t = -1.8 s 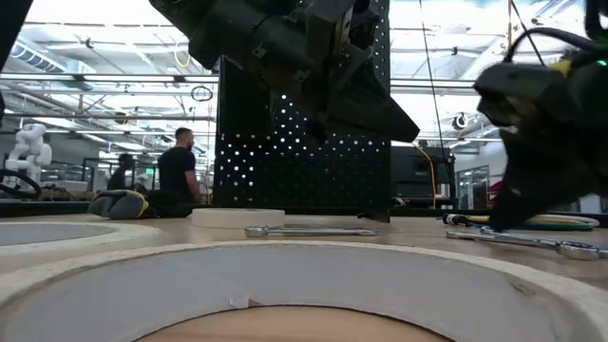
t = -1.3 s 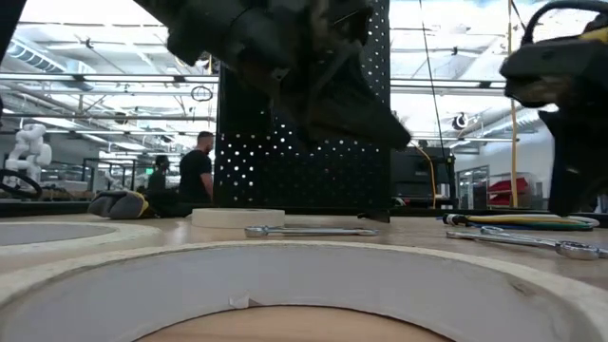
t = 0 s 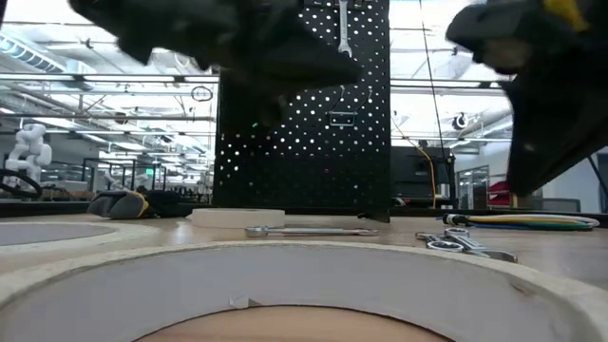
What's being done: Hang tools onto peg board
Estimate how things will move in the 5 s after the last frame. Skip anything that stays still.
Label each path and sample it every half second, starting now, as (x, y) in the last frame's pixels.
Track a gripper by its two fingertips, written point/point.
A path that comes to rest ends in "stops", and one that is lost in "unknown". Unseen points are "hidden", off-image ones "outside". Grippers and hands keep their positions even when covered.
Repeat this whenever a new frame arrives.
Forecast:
silver combination wrench: (478, 244) (478, 244) (478, 244) (478, 244) (478, 244) (478, 244) (469, 237) (483, 232) (488, 232) (494, 232) (500, 232)
robot's left gripper: (358, 64)/(358, 64) (467, 124)/(467, 124) (465, 173)/(465, 173) (465, 177)/(465, 177) (460, 193)/(460, 193) (458, 194)/(458, 194) (456, 213)/(456, 213) (450, 222)/(450, 222) (449, 224)/(449, 224) (449, 225)/(449, 225) (444, 235)/(444, 235)
robot's right gripper: (510, 193)/(510, 193) (571, 91)/(571, 91) (553, 130)/(554, 130) (527, 129)/(527, 129) (522, 124)/(522, 124) (517, 122)/(517, 122) (517, 122)/(517, 122) (525, 116)/(525, 116) (527, 135)/(533, 142) (523, 181)/(558, 204) (492, 207)/(527, 229)

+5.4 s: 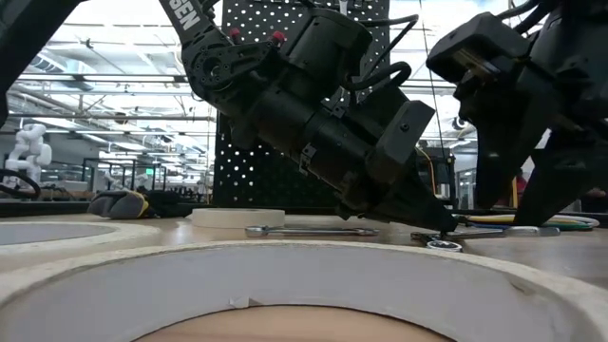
silver combination wrench: (502, 233) (502, 233) (500, 235) (498, 237) (499, 225) (545, 205) (527, 79) (439, 31) hidden hidden hidden
robot's left gripper: (443, 236)/(443, 236) (444, 236)/(444, 236) (443, 236)/(443, 236) (440, 240)/(440, 240) (433, 219)/(438, 217) (437, 144)/(440, 139) (354, 41)/(355, 35) outside outside outside outside
robot's right gripper: (481, 210)/(516, 230) (468, 211)/(503, 231) (457, 238)/(498, 259) (499, 260)/(503, 261) (516, 242)/(517, 242) (590, 213)/(590, 213) (540, 80)/(540, 80) (447, 37)/(447, 37) outside outside outside

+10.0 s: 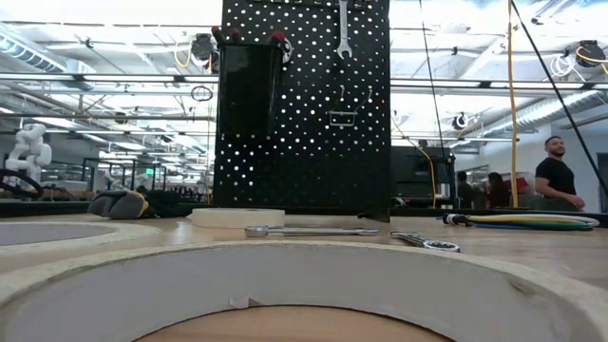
robot's right gripper: outside outside outside outside outside outside outside (320, 2)/(320, 3) (322, 5)/(322, 6) (326, 21)/(326, 22) (325, 32)/(327, 42)

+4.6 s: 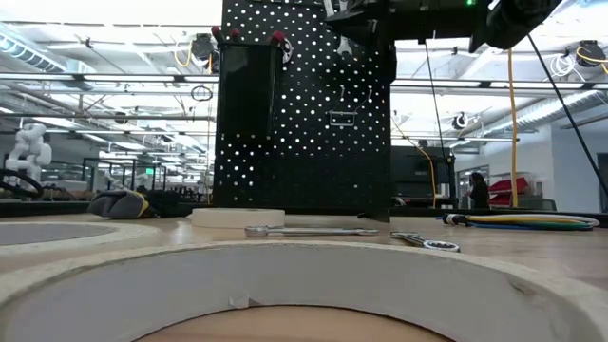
silver combination wrench: (328, 3) (322, 16) stops
robot's left gripper: outside outside outside outside (252, 83)/(247, 70) (298, 93)/(296, 76) (295, 101)/(292, 84) (298, 94)/(297, 74) (287, 89)/(286, 64) (273, 93)/(272, 69) (265, 95)/(263, 71)
robot's right gripper: (326, 23)/(326, 24) (324, 34)/(327, 47) (319, 13)/(321, 33) outside (404, 47)/(407, 70) (410, 149)/(412, 153) (424, 99)/(422, 99) (424, 109)/(420, 108) (424, 124)/(389, 113) (447, 163)/(409, 155) (419, 229)/(386, 222)

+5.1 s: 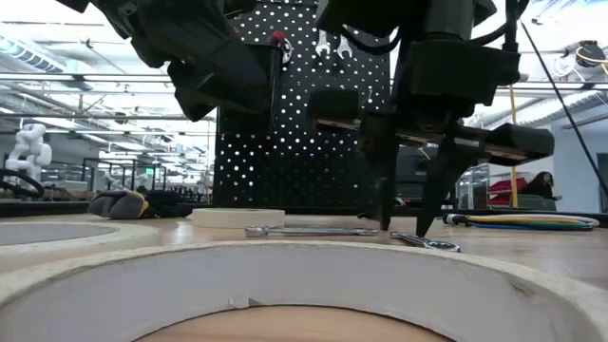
silver ratcheting wrench: (425, 241) (441, 243) (449, 242) stops
robot's left gripper: (265, 95)/(263, 71) (258, 97)/(255, 72) (261, 85)/(256, 60) (268, 85)/(265, 63) (367, 81)/(369, 56) (443, 142)/(443, 141) (424, 174)/(424, 174) (437, 214)/(437, 214) (436, 215)/(436, 215) (434, 220)/(434, 220) (418, 241)/(418, 241)
robot's right gripper: (417, 236)/(386, 229) (475, 260)/(470, 260) (444, 218)/(444, 218) (464, 217)/(445, 217) (511, 176)/(500, 178) (457, 145)/(448, 146) (450, 183)/(417, 183) (460, 204)/(425, 203) (463, 214)/(427, 212) (466, 230)/(429, 226) (470, 233)/(432, 228)

